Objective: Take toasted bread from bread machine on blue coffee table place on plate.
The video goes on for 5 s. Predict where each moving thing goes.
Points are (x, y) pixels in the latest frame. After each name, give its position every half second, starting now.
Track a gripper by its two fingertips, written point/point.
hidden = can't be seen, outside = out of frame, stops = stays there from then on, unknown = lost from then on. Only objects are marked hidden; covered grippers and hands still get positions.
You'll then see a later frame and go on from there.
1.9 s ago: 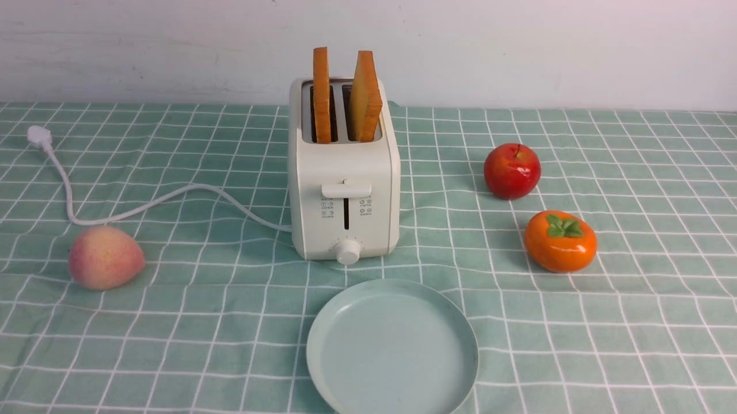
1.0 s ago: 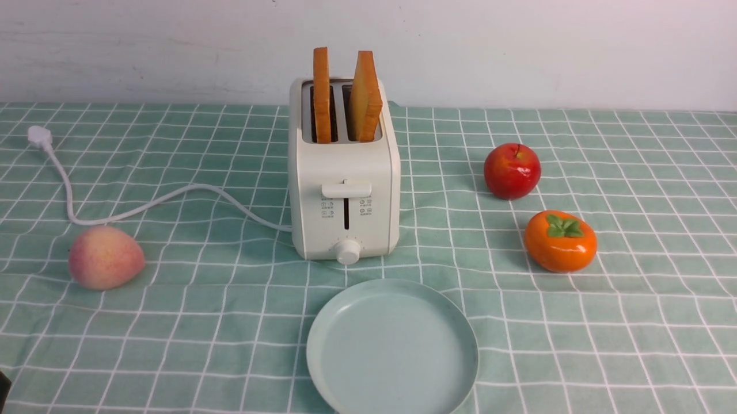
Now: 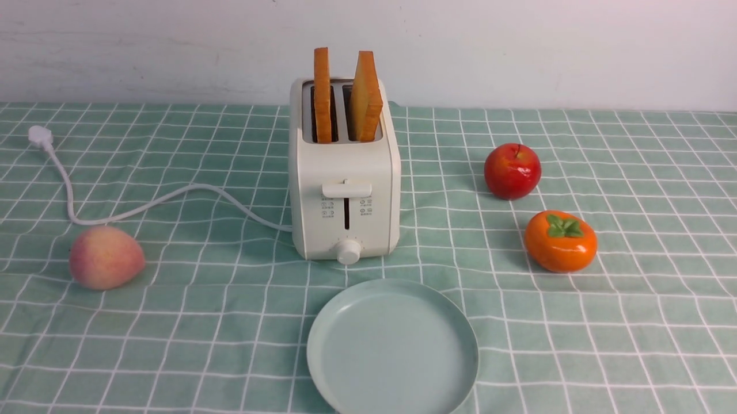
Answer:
toasted bread slice: (365, 99) (365, 99) (368, 97) (372, 94) (367, 171) (362, 247) (364, 316) (389, 352) stops
toasted bread slice: (322, 98) (322, 98) (322, 98) (322, 98) (322, 98) (322, 98) (322, 98) (322, 98) (322, 98) (294, 73) (266, 47)
robot's left gripper: outside outside/(9, 224) (53, 298)/(86, 286) (82, 300)/(115, 293) (81, 301)/(114, 293) (83, 309)/(116, 301) (85, 311)/(118, 303) (151, 164)/(179, 152) (258, 62)/(310, 46) (291, 98)/(341, 94) (291, 49)/(299, 48)
robot's right gripper: outside (515, 100)/(539, 101) (345, 79)/(386, 82) (377, 68)/(386, 69) outside (444, 255)/(452, 260) (380, 292)/(401, 300) (529, 151)/(567, 159) (648, 191)/(686, 186) (669, 205)/(710, 201) (665, 209)/(706, 204)

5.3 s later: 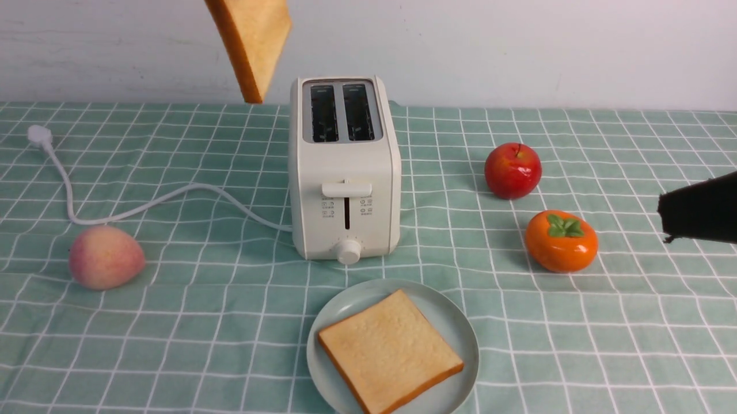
toasted bread slice: (249, 32) (393, 313) (371, 316) (365, 329) stops
robot's left gripper: outside (363, 297)/(370, 294) (285, 306)/(329, 292) (173, 270)/(222, 250) (196, 354)/(196, 354) outside (58, 397)/(58, 397) outside outside stops
robot's right gripper: (665, 213)/(705, 208) (657, 219)/(696, 211) (660, 238)/(699, 230) (733, 222)/outside outside outside outside outside outside outside outside

